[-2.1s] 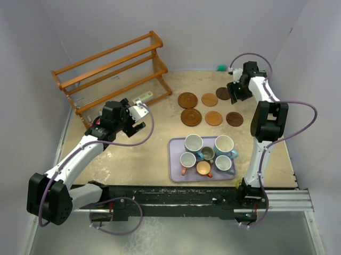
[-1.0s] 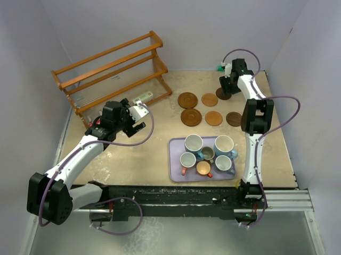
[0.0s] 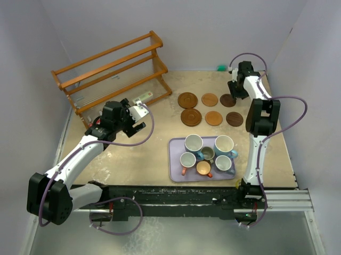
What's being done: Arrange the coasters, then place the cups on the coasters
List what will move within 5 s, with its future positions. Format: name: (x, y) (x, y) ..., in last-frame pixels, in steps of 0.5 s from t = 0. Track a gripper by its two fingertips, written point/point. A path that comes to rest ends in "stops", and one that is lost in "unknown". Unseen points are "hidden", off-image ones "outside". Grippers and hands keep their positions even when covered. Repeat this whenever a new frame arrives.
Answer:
large light blue mug: (225, 146) (225, 146) (225, 146) (225, 146) (225, 146) (225, 146) (227, 142) (224, 119) (219, 90) (217, 88) (214, 88)
robot's left gripper: (126, 110)/(137, 125) (127, 111)/(138, 126) (140, 111)/(147, 128) (143, 110)/(150, 128) (143, 111)/(151, 128) (144, 112)/(151, 129) (144, 111)/(152, 129) (156, 96)/(166, 111) (180, 80)/(193, 92) (195, 78)/(209, 85) (200, 85)/(211, 89)
robot's right gripper: (235, 101)/(242, 99) (235, 102)/(244, 100) (234, 96)/(245, 92) (234, 129)/(242, 120) (226, 140)/(230, 133) (226, 141)/(228, 138) (228, 140)/(229, 139) (231, 106)/(232, 106) (228, 87)/(229, 87) (227, 87)/(227, 87) (224, 88)/(225, 88)

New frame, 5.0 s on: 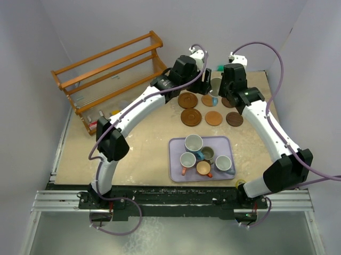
large light blue mug: (215, 88) (211, 91) (206, 93) (195, 95) (182, 87) (183, 94) (184, 95) (185, 94) (187, 93) stops
robot's left gripper: (199, 85)/(211, 88) (204, 90)/(209, 91) (201, 91)/(202, 91) (190, 91)/(191, 92) (177, 83)/(178, 84) (179, 90)/(180, 91) (180, 92)/(180, 93) (180, 89)/(182, 90) (181, 87)/(184, 89) (183, 87)/(185, 88) (182, 85)/(187, 89)
robot's right gripper: (224, 88)/(225, 88) (219, 90)/(220, 91) (213, 93)/(214, 93) (206, 92)/(215, 92) (214, 95)/(227, 95) (213, 108)/(224, 106) (214, 110)/(224, 107) (214, 110)/(225, 108) (214, 110)/(225, 108) (213, 112)/(224, 110) (213, 113)/(223, 110)

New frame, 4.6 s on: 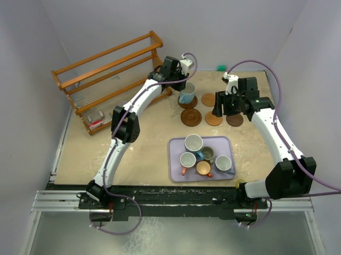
large teal blue mug: (194, 145) (194, 145) (194, 145) (195, 145) (195, 137) (194, 124) (199, 107) (201, 100) stops
robot's left gripper: (183, 87)/(185, 88) (181, 84)/(188, 89) (171, 70)/(183, 79) (155, 78)/(168, 88) (151, 86)/(164, 95) (154, 87)/(168, 94) (175, 86)/(189, 93) (185, 91)/(199, 97) (193, 93)/(203, 96) (196, 95)/(201, 97) (195, 96)/(197, 97)
robot's right gripper: (213, 112)/(224, 110) (212, 114)/(223, 110) (203, 126)/(212, 118) (198, 139)/(204, 134) (199, 139)/(200, 138) (200, 119)/(201, 119) (208, 100)/(209, 100) (212, 98)/(214, 98) (211, 98)/(212, 98) (210, 99)/(211, 99) (206, 99)/(208, 99)

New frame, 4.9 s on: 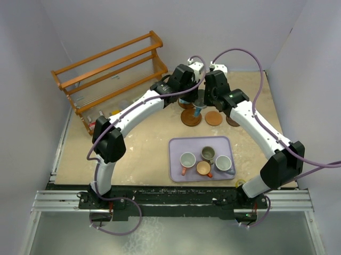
large teal blue mug: (200, 100) (196, 99) (193, 98) (190, 102) (191, 109) stops
robot's left gripper: (196, 97)/(198, 97) (193, 96)/(194, 96) (191, 92)/(192, 93) (188, 97)/(189, 98) (189, 103)/(189, 104) (188, 105)/(188, 106) (188, 106)/(189, 107) (188, 106)/(189, 107) (189, 104)/(191, 106) (189, 102)/(192, 106) (182, 90)/(189, 99)
robot's right gripper: (208, 99)/(209, 99) (199, 98)/(206, 98) (200, 97)/(212, 96) (209, 106)/(221, 103) (215, 120)/(229, 114) (218, 119)/(232, 115) (219, 120)/(232, 115) (219, 120)/(232, 116) (219, 120)/(232, 116) (219, 125)/(232, 119) (226, 141)/(235, 129)

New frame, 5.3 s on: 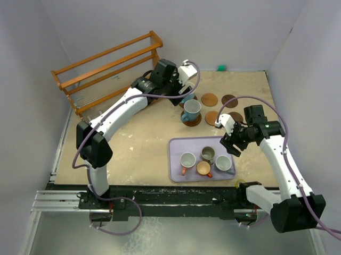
small grey-blue mug: (224, 164) (224, 164) (224, 164) (227, 161) (224, 139) (222, 118) (220, 99) (219, 89) (216, 89) (213, 91) (212, 93)
robot's left gripper: (172, 85)/(182, 98) (164, 87)/(176, 100) (162, 87)/(174, 100) (161, 86)/(173, 99) (161, 83)/(173, 97) (163, 84)/(177, 96) (163, 85)/(176, 97) (161, 87)/(174, 99) (159, 89)/(172, 101) stops
robot's right gripper: (228, 151)/(234, 139) (223, 159)/(225, 151) (223, 157)/(223, 156) (228, 155)/(228, 155) (229, 136)/(229, 136) (229, 111)/(229, 111) (228, 95)/(228, 95) (227, 87)/(227, 87) (223, 88)/(223, 88) (220, 91)/(220, 91) (219, 93)/(219, 93)

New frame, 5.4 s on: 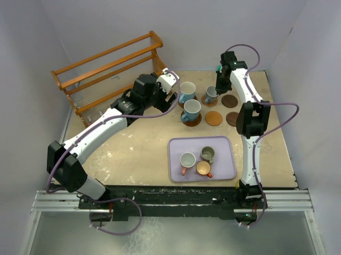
robot's left gripper: (158, 89)/(171, 101) (158, 89)/(171, 101) (156, 88)/(170, 101) (150, 88)/(164, 101) (131, 88)/(149, 100) (117, 93)/(136, 103) (106, 100)/(126, 108) (100, 100)/(121, 108) stops
robot's right gripper: (218, 94)/(218, 94) (217, 93)/(219, 93) (216, 92)/(220, 92) (225, 80)/(235, 79) (218, 105)/(233, 99) (201, 131)/(212, 117) (191, 144)/(198, 128) (189, 154)/(192, 139) (187, 154)/(189, 144) (188, 154)/(189, 151) (190, 152)/(190, 151)

